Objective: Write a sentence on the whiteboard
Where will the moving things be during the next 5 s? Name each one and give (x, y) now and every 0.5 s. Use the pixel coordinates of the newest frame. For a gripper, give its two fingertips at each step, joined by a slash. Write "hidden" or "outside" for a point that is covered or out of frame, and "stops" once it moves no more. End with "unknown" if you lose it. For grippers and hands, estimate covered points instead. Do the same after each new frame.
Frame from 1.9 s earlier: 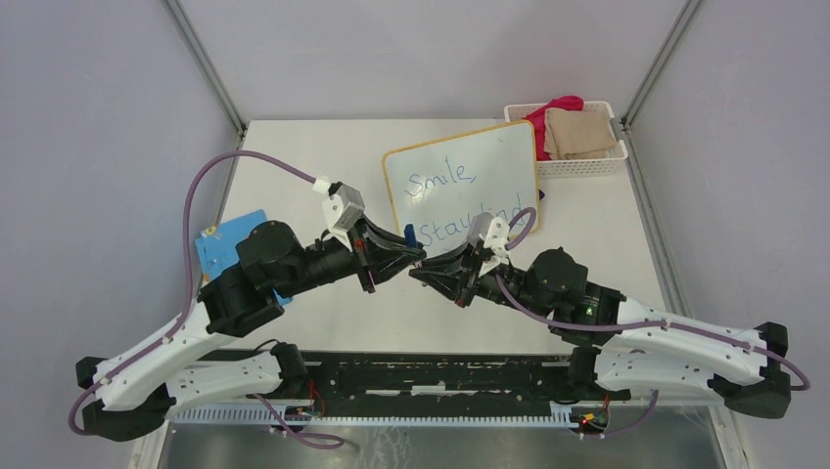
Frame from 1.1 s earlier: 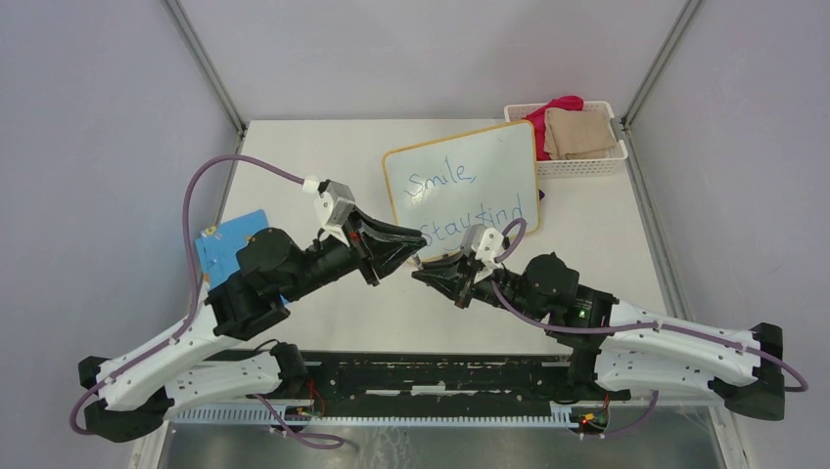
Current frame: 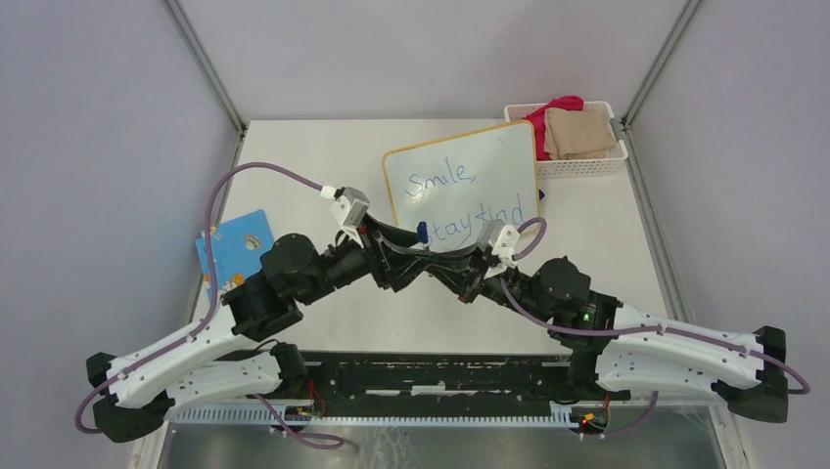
marker with blue cap: (427, 251) (429, 246) (428, 246) (425, 240) (378, 226) (334, 229) (343, 240) (361, 226) (378, 250) (384, 255) (382, 255)
robot's left gripper: (423, 236)/(438, 254) (418, 236)/(432, 252) (433, 248)/(437, 253) (434, 248)/(435, 249) (385, 226)/(387, 226) (334, 228)/(335, 228) (342, 238)/(344, 238) (360, 225)/(362, 225) (382, 251)/(383, 251) (387, 255)/(388, 256) (387, 255)/(388, 256)
robot's right gripper: (421, 255)/(421, 255) (422, 254)/(422, 254) (421, 257)/(421, 257) (419, 264)/(425, 253) (443, 259)/(468, 232) (466, 260)/(494, 241) (469, 261)/(498, 241) (437, 274)/(460, 250) (396, 220)/(415, 202) (369, 223)/(384, 209) (374, 226)/(377, 223)

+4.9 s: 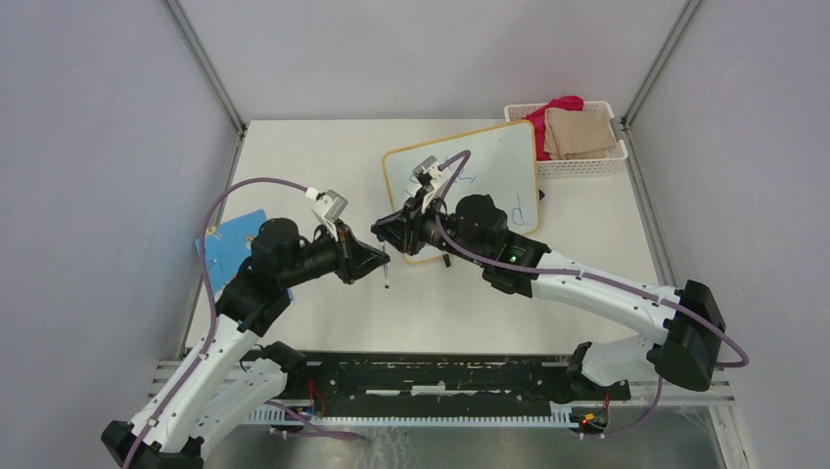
marker with blue cap: (384, 255) (369, 255) (357, 254) (365, 249) stops
robot's left gripper: (387, 255)/(388, 256) (380, 248)/(381, 249) (357, 259)/(358, 259) (366, 248)/(368, 248) (360, 251)/(362, 251) (361, 250)/(363, 250) (362, 247)/(364, 247) (362, 247)/(366, 246) stops
robot's right gripper: (374, 226)/(377, 223) (384, 223)/(404, 209) (464, 231)/(489, 217) (482, 249)/(507, 236) stops

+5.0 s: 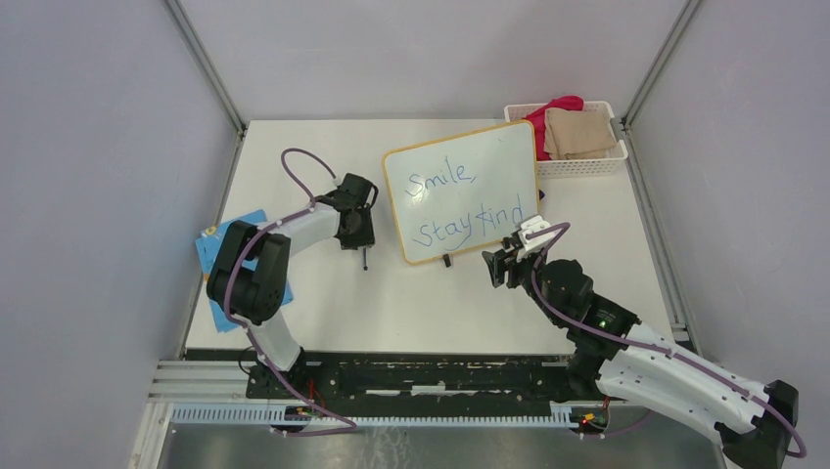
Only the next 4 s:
robot's left gripper: (357, 247)/(369, 245) (335, 233)/(355, 228) (353, 204)/(374, 203) (356, 166)/(394, 164) (359, 130)/(401, 132) (353, 138)/(396, 144) (368, 155)/(411, 165) (370, 156)/(413, 165) (377, 160)/(419, 170)
robot's right gripper: (483, 252)/(508, 239) (479, 251)/(504, 237) (467, 235)/(504, 219) (463, 201)/(505, 192) (509, 138)/(555, 141) (550, 160)/(605, 161) (501, 192)/(547, 178) (528, 178)/(576, 180) (516, 178)/(562, 178)

